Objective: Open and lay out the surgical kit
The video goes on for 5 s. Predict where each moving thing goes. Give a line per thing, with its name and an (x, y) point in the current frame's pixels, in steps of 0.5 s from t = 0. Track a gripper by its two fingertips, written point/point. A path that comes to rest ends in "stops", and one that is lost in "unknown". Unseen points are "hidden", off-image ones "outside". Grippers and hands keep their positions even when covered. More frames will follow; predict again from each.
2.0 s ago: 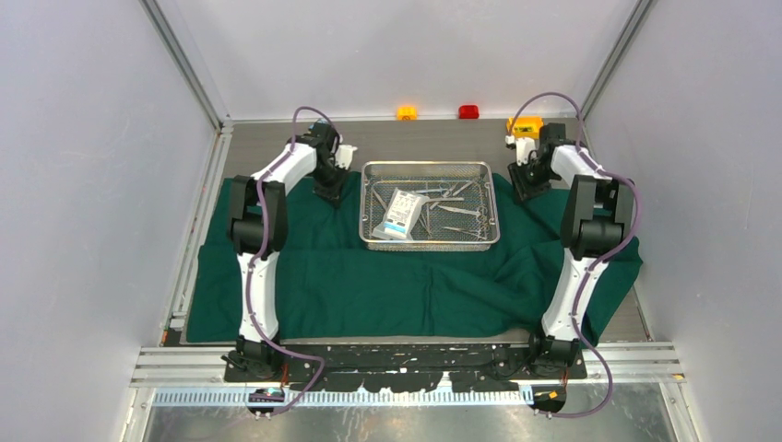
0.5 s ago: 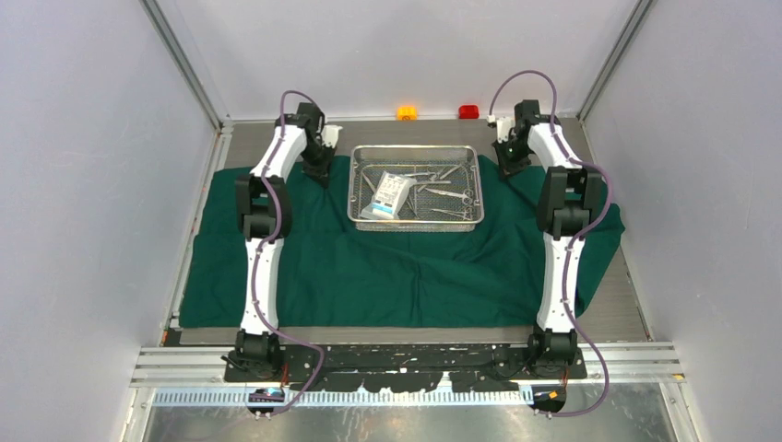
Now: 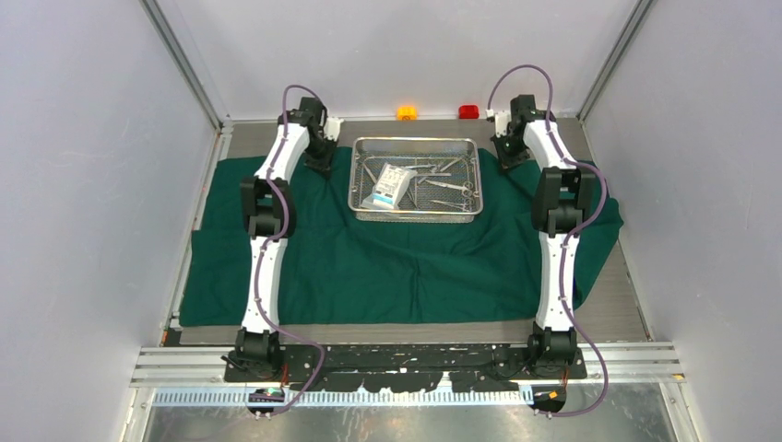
robot's left gripper: (326, 178)/(326, 178) (326, 177)/(326, 177) (326, 174)/(326, 174) (328, 169)/(328, 169) (326, 166)/(326, 166) (283, 162)/(305, 171) (273, 167)/(296, 175) (262, 171)/(286, 180) (257, 164)/(283, 173) (254, 160)/(283, 169) (256, 167)/(285, 177)
robot's right gripper: (505, 172)/(505, 172) (505, 170)/(505, 170) (505, 168)/(505, 168) (506, 163)/(506, 163) (511, 161)/(516, 159) (532, 165)/(550, 160) (531, 163)/(549, 159) (539, 155)/(556, 150) (542, 146)/(561, 138) (554, 154)/(575, 149) (567, 167)/(587, 163)

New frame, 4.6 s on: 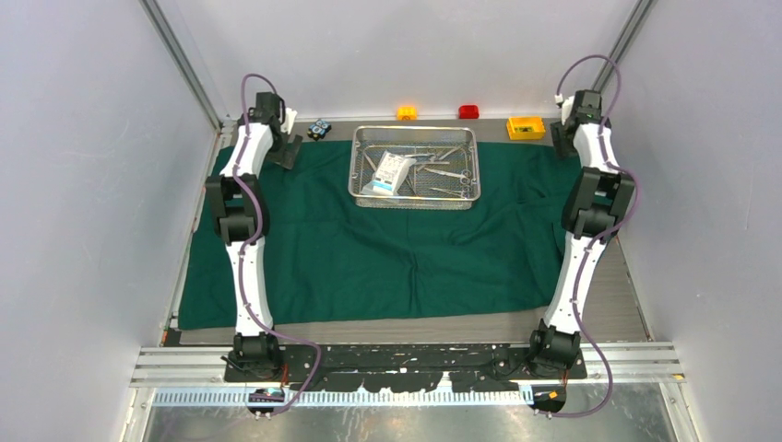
robot's left gripper: (255, 161)/(284, 171) (256, 169)/(285, 179) (249, 168)/(278, 180) (244, 173)/(274, 184) (244, 173)/(273, 184) (244, 175)/(273, 186) (244, 176)/(274, 187) (239, 182)/(268, 193) (237, 181)/(267, 192) (256, 189)/(284, 203) (267, 226)/(290, 245)
robot's right gripper: (563, 157)/(584, 152) (567, 164)/(588, 161) (574, 157)/(594, 151) (572, 149)/(592, 141) (567, 145)/(586, 137) (572, 149)/(593, 141) (562, 175)/(580, 168) (578, 182)/(596, 177) (578, 178)/(598, 174) (551, 202)/(575, 197) (554, 254)/(570, 248)

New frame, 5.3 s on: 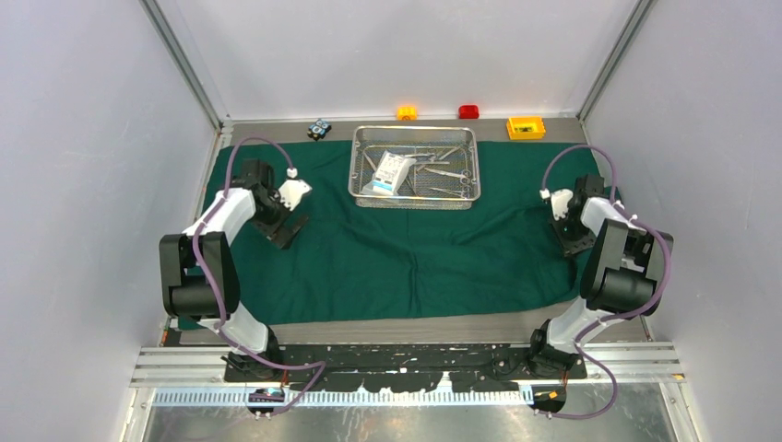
robot's left gripper: (266, 227)/(289, 247) (262, 219)/(285, 239) (260, 212)/(283, 233) (259, 218)/(282, 238) (256, 217)/(279, 238) (237, 239)/(260, 260) (224, 293)/(246, 310) (229, 311)/(242, 320) (229, 324)/(229, 324) (223, 304)/(231, 309) (219, 293)/(240, 309)
robot's right gripper: (567, 258)/(574, 256) (602, 276)/(605, 275) (614, 320)/(630, 321) (631, 322)/(652, 323) (645, 333)/(668, 335) (594, 261)/(613, 259) (546, 243)/(561, 237) (547, 241)/(561, 234) stops

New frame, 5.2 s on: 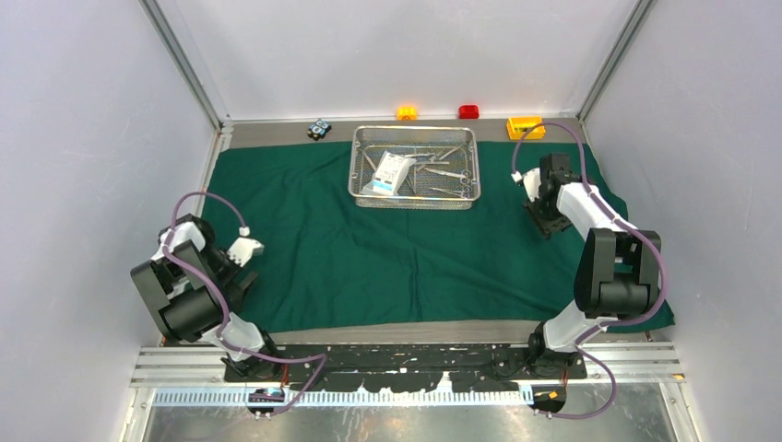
robot's left gripper: (219, 298)/(239, 313) (215, 307)/(217, 308) (210, 310)/(214, 313) (193, 247)/(222, 256) (251, 173)/(277, 179) (241, 170)/(269, 175) (226, 162)/(254, 170) (209, 159)/(239, 167) (224, 166)/(255, 169) (234, 214)/(263, 217) (217, 229)/(247, 232)
robot's right gripper: (547, 237)/(560, 231) (548, 239)/(561, 232) (549, 241)/(562, 235) (552, 230)/(566, 223) (536, 172)/(549, 169) (546, 170)/(559, 169) (551, 169)/(564, 167) (570, 167)/(584, 166) (566, 169)/(581, 168) (551, 232)/(565, 230) (558, 248)/(572, 245)

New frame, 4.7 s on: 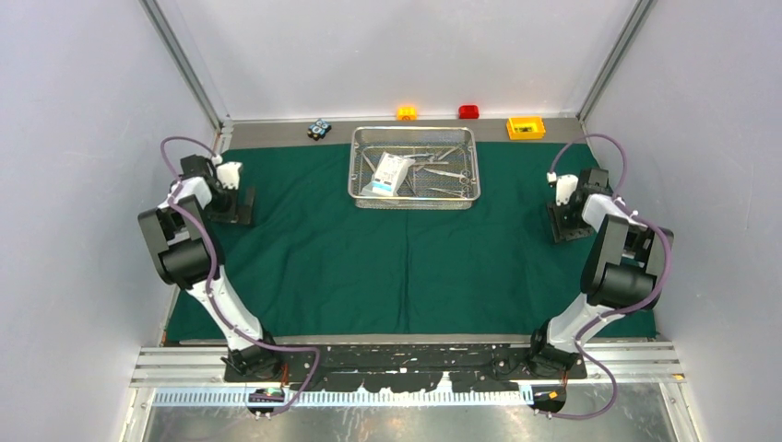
robot's left gripper: (222, 224)/(252, 227) (210, 234)/(241, 236) (180, 244)/(212, 246) (173, 240)/(206, 240) (177, 245)/(209, 245) (178, 254)/(211, 256) (173, 252)/(207, 253) (224, 273)/(251, 283) (216, 279)/(243, 295) (208, 283)/(234, 302) (204, 287)/(228, 307)
robot's right gripper: (556, 241)/(570, 239) (561, 252)/(575, 249) (567, 260)/(584, 255) (610, 214)/(625, 211) (615, 231)/(626, 227) (624, 254)/(636, 250) (588, 230)/(604, 226) (539, 278)/(549, 272) (550, 287)/(558, 280) (556, 311)/(563, 303) (561, 287)/(570, 279)

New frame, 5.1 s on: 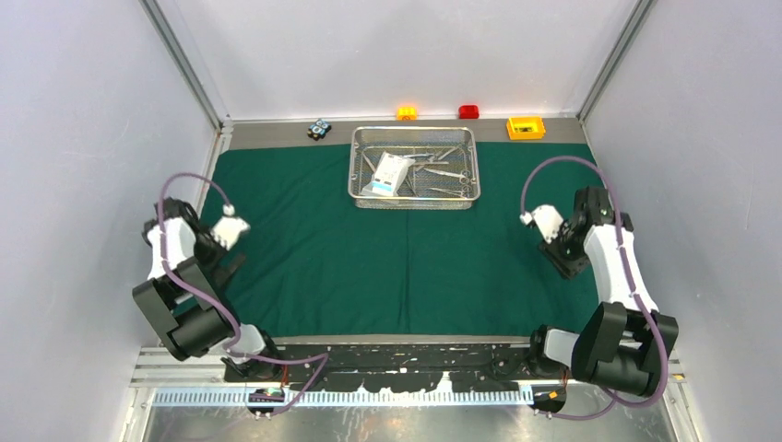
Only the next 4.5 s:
robot's left gripper: (201, 272)/(225, 291) (227, 185)/(255, 191) (239, 166)/(266, 172) (223, 160)/(249, 170) (209, 152)/(235, 164) (216, 167)/(245, 175) (239, 178)/(268, 182) (269, 159)/(295, 162) (257, 158)/(282, 163) (239, 153)/(264, 161)
robot's right gripper: (562, 276)/(570, 268) (553, 245)/(563, 240) (558, 247)/(569, 242) (559, 253)/(569, 248) (562, 255)/(573, 250) (554, 246)/(566, 243) (551, 246)/(562, 243) (550, 249)/(561, 246) (552, 254)/(563, 250) (555, 254)/(567, 250)

